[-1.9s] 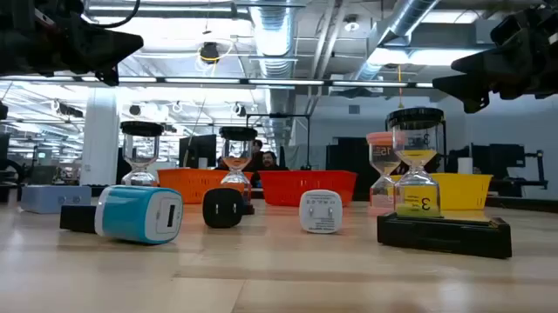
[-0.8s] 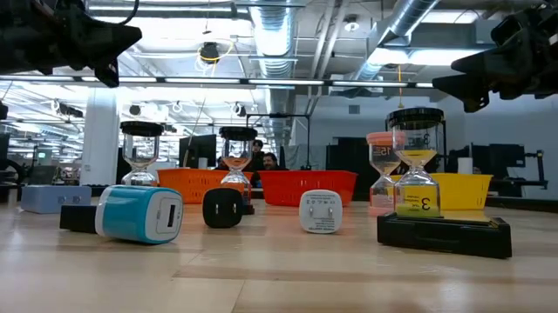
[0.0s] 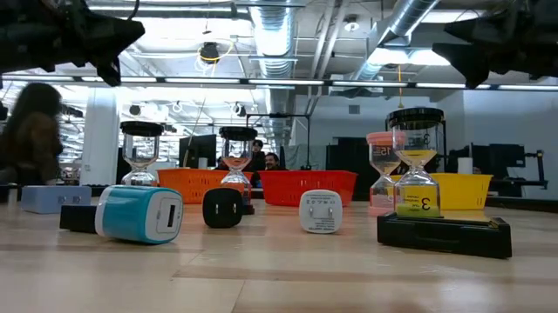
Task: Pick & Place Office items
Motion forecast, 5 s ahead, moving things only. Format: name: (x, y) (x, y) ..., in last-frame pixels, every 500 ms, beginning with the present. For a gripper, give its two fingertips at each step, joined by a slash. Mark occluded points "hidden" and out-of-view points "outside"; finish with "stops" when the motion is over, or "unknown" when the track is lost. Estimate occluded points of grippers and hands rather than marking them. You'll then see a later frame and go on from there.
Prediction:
black-capped hourglass with green label: (140, 170) (140, 170) (140, 170) (140, 170) (140, 170) (141, 170) (142, 170) (178, 127) (192, 129) (203, 150) (213, 164)
robot's left gripper: (147, 32)/(145, 29) (177, 26)/(168, 10) (187, 77)/(170, 58) (187, 119)/(174, 109) (182, 126)/(164, 117) (169, 148)/(153, 140) (169, 144)/(157, 138) (202, 94)/(201, 85) (204, 111)/(212, 106) (215, 126)/(224, 123) (222, 144)/(233, 143)
robot's right gripper: (442, 29)/(432, 47) (435, 67)/(446, 78) (431, 81)/(443, 92) (427, 79)/(434, 92) (426, 87)/(433, 100) (426, 87)/(433, 100) (426, 87)/(433, 100) (426, 87)/(433, 100) (426, 88)/(434, 101) (426, 91)/(436, 103) (426, 93)/(436, 105)

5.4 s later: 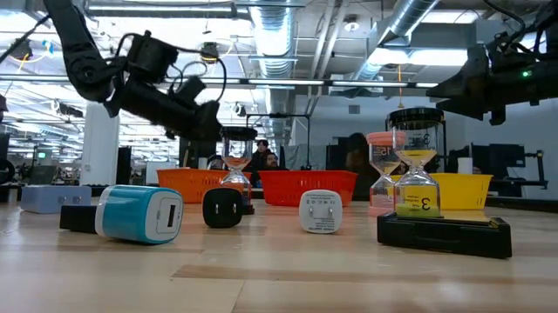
robot's left gripper: (223, 138)/(232, 136) (220, 123)/(230, 119) (209, 151)/(225, 145) (206, 164)/(227, 154) (213, 174)/(233, 164) (217, 172)/(231, 166) (222, 158)/(234, 153) (230, 129)/(239, 128) (218, 151)/(229, 154) (218, 148)/(230, 152) (219, 139)/(233, 144)

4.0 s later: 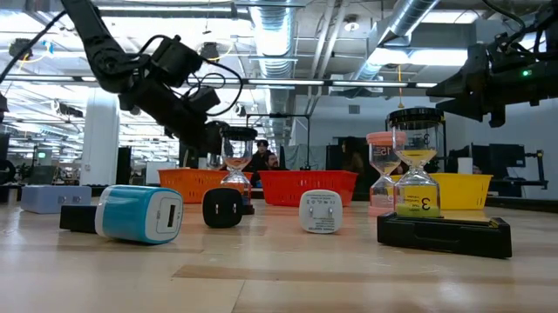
robot's left gripper: (218, 151)/(229, 154) (218, 148)/(230, 152) (219, 139)/(233, 144) (223, 84)/(238, 83) (236, 76)/(246, 70) (242, 67)/(249, 58) (242, 67)/(249, 58) (245, 65)/(249, 52) stops
robot's right gripper: (426, 94)/(435, 107) (426, 94)/(435, 107) (426, 94)/(435, 107) (429, 69)/(424, 88) (454, 29)/(431, 56) outside/(407, 10) outside/(552, 81) outside outside outside outside

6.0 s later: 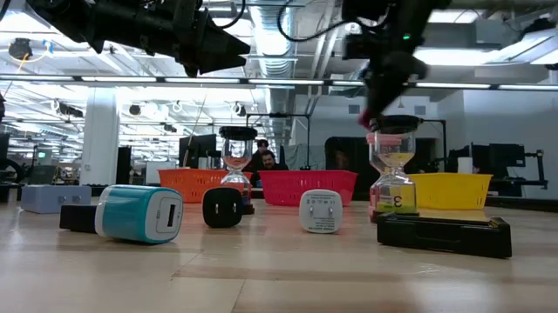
small red stapler: (371, 120) (321, 160) hidden hidden hidden hidden hidden hidden hidden hidden hidden
robot's right gripper: (364, 123)/(362, 122) (306, 159)/(305, 159) (295, 161)/(294, 160) (292, 153)/(290, 152) (306, 114)/(300, 119) (329, 76)/(308, 84) (326, 47)/(301, 60) (336, 77)/(290, 83) (342, 179)/(281, 174) (358, 207)/(294, 204) (327, 216)/(281, 211)

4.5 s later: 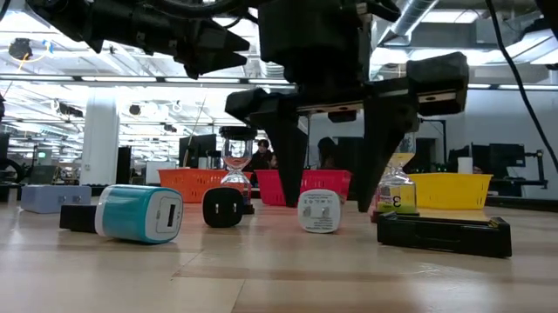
white wall charger: (319, 211) (310, 210) (307, 209) (303, 170) (316, 122) (331, 80) (377, 76) (417, 119) hidden hidden hidden
robot's left gripper: (247, 60)/(249, 47) (247, 60)/(249, 47) (247, 60)/(249, 47) (247, 60)/(249, 47) (247, 60)/(249, 47) (247, 60)/(249, 47) (247, 52)/(246, 37) stops
robot's right gripper: (358, 207)/(294, 204) (327, 216)/(281, 211) (330, 232)/(293, 228) (323, 201)/(294, 200) (341, 128)/(324, 132) (329, 86)/(322, 89) (379, 73)/(375, 77) (421, 130)/(419, 131) (423, 173)/(426, 172) (414, 184)/(422, 183) (409, 173)/(420, 173)

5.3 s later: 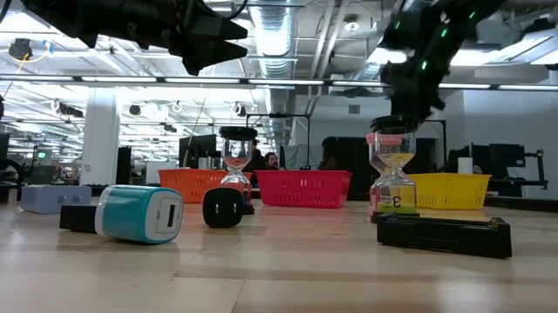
black-capped hourglass with orange sand: (236, 171) (236, 171) (236, 171) (236, 171) (236, 171) (236, 171) (236, 171) (236, 171) (239, 143) (194, 183) (187, 190)
red plastic basket: (303, 188) (303, 188) (303, 188) (303, 188) (303, 188) (303, 188) (303, 188) (303, 188) (303, 188) (317, 189) (317, 189)
robot's left gripper: (247, 51)/(246, 35) (249, 57)/(248, 41) (258, 106)/(257, 95) (257, 105)/(254, 90) (257, 136)/(255, 127) (258, 139)/(256, 128) (256, 144)/(253, 133) (255, 144)/(253, 136) (252, 95)/(256, 83) (240, 103)/(244, 98) (241, 104)/(244, 96)
robot's right gripper: (388, 132)/(398, 134) (389, 80)/(391, 91) (380, 102)/(380, 110) (375, 117)/(376, 123) stops

